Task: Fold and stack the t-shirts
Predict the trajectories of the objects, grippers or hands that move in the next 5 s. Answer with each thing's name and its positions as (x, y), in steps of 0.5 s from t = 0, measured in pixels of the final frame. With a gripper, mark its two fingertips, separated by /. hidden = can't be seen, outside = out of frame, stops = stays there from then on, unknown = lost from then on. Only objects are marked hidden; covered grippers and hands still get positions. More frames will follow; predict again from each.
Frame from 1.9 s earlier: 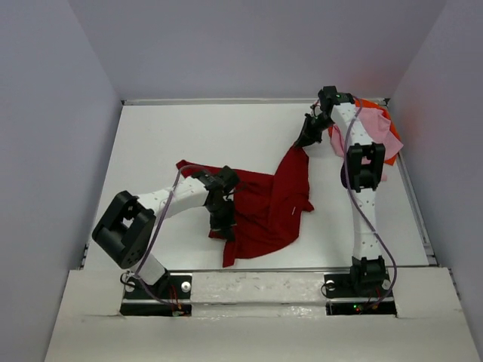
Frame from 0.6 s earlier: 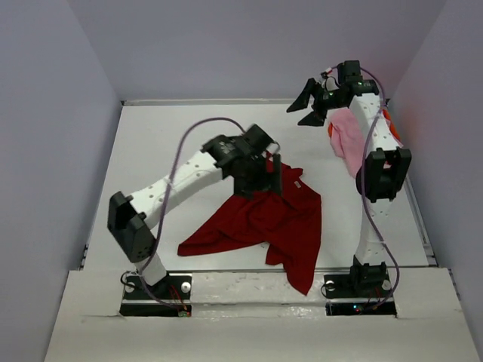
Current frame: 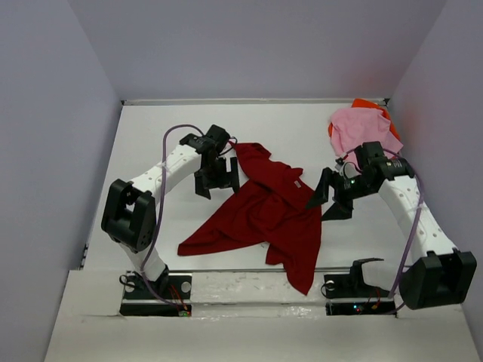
robot's left gripper: (212, 198)/(236, 194) (197, 200)/(220, 192) (198, 206)/(220, 196) (196, 200)/(218, 190) (195, 199)/(217, 190) (195, 201)/(217, 191) (187, 199)/(207, 187) (187, 208)/(207, 195) (187, 216)/(207, 203) (189, 221)/(210, 208) (187, 251)/(212, 241)
robot's right gripper: (306, 208)/(321, 219) (313, 257)/(328, 265) (312, 263)/(326, 270) (303, 161)/(319, 162) (267, 211)/(285, 197) (289, 290)/(302, 270) (287, 300)/(302, 281) (280, 283)/(297, 270) (281, 265)/(296, 258) (290, 268)/(290, 268) (287, 263)/(287, 263)

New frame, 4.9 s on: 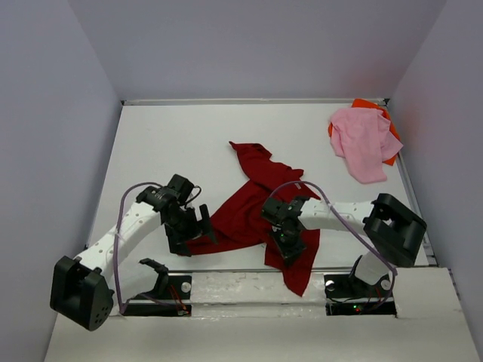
dark red t-shirt: (268, 219) (265, 217) (265, 218) (265, 218) (262, 219) (253, 210) (245, 186) (238, 159) (232, 132) (237, 145) (245, 167)
robot's left gripper: (191, 254)/(215, 242) (183, 218)/(210, 216) (190, 245)/(214, 254) (197, 238)/(221, 247) (205, 234)/(217, 236) (209, 242)/(209, 242) (206, 185)/(206, 185) (207, 156)/(207, 156) (191, 114)/(191, 114) (168, 140)/(168, 140) (146, 129)/(146, 129)
robot's right gripper: (288, 265)/(288, 265) (286, 260)/(286, 260) (287, 262)/(287, 262) (287, 263)/(287, 263) (287, 264)/(287, 264) (287, 243)/(287, 243) (282, 149)/(282, 149) (287, 119)/(287, 119) (304, 93)/(304, 93) (347, 131)/(347, 131) (372, 114)/(372, 114)

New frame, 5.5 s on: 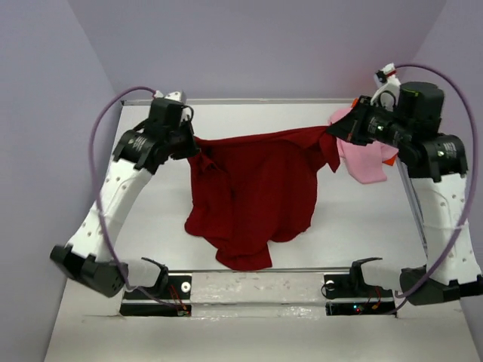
dark red t-shirt: (254, 190) (250, 190) (244, 188) (234, 186) (234, 186) (235, 186) (237, 185) (238, 185) stops
robot's left gripper: (196, 148)/(196, 148) (213, 143)/(213, 143) (193, 135)/(195, 134) (169, 131)/(192, 124) (178, 128)/(202, 120) (186, 149)/(208, 144) (184, 171)/(203, 159) (186, 149)/(198, 130) (189, 154)/(197, 134) (193, 163)/(200, 142) (194, 164)/(200, 144)
robot's right gripper: (333, 125)/(333, 125) (306, 141)/(306, 141) (292, 119)/(295, 120) (282, 119)/(297, 124) (228, 164)/(240, 170) (240, 163)/(250, 167) (243, 163)/(253, 167) (247, 162)/(257, 166) (250, 160)/(260, 164) stops

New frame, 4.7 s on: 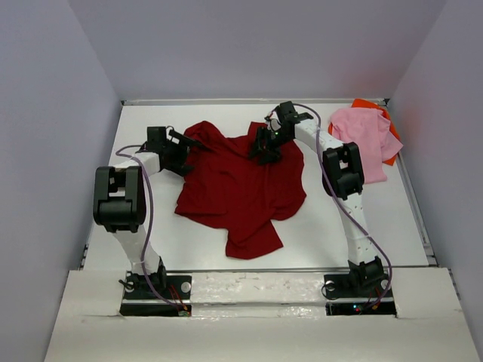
robot's left gripper: (193, 166)/(200, 145) (194, 159)/(200, 140) (191, 147)/(191, 146) (193, 147)/(193, 147) (152, 129)/(152, 129) (156, 111)/(156, 111) (166, 116)/(166, 116) (171, 118)/(171, 118) (170, 122)/(170, 122) (171, 128)/(171, 128) (176, 142)/(176, 142)
robot's right gripper: (251, 159)/(261, 164) (252, 159)/(262, 163) (252, 159)/(262, 163) (254, 158)/(263, 163) (258, 159)/(268, 163) (263, 167)/(276, 172) (268, 97)/(282, 103) (284, 129)/(296, 139) (283, 127)/(295, 137) (289, 133)/(289, 133) (279, 155)/(279, 155)

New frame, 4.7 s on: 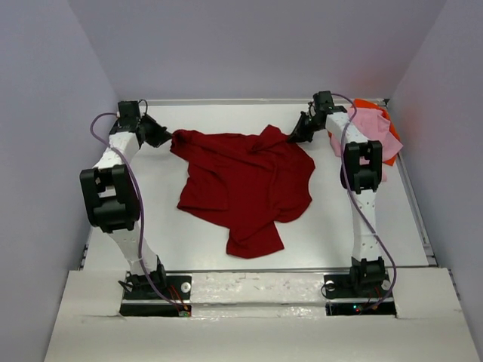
dark red t-shirt: (248, 183) (249, 192) (249, 197) (264, 222) (260, 227) (254, 230) (253, 221) (242, 200) (239, 195) stops
robot's left gripper: (173, 135)/(173, 135) (178, 144)/(178, 144) (152, 137)/(152, 137) (117, 154)/(117, 154) (122, 167)/(122, 167) (152, 176)/(152, 176) (168, 158)/(168, 158) (160, 142)/(160, 142) (153, 138)/(164, 130) (148, 133)/(167, 118) (169, 161)/(186, 149)
robot's right gripper: (287, 141)/(287, 141) (292, 153)/(292, 153) (327, 166)/(327, 166) (404, 171)/(404, 171) (398, 157)/(398, 157) (342, 167)/(342, 167) (312, 153)/(312, 153) (318, 141)/(318, 141) (304, 132)/(320, 137) (300, 129)/(319, 135) (299, 159)/(304, 161)

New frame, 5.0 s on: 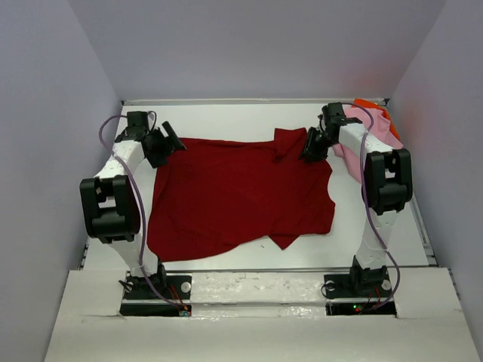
dark red t-shirt: (239, 193) (239, 196) (238, 203) (239, 218) (239, 218) (239, 218) (239, 218) (239, 218) (240, 217) (243, 212) (244, 209)
robot's left gripper: (169, 161)/(186, 149) (178, 175)/(197, 166) (175, 190)/(195, 183) (171, 209)/(192, 202) (173, 157)/(196, 148) (173, 159)/(195, 149) (173, 163)/(195, 153) (171, 163)/(194, 154) (171, 168)/(194, 160) (172, 170)/(195, 162) (172, 176)/(195, 168)
robot's right gripper: (299, 159)/(304, 161) (301, 174)/(304, 175) (300, 194)/(301, 194) (308, 212)/(315, 214) (282, 130)/(297, 134) (272, 166)/(287, 166) (281, 169)/(293, 168) (290, 169)/(290, 169) (299, 158)/(299, 158) (302, 137)/(302, 137) (299, 135)/(299, 135)

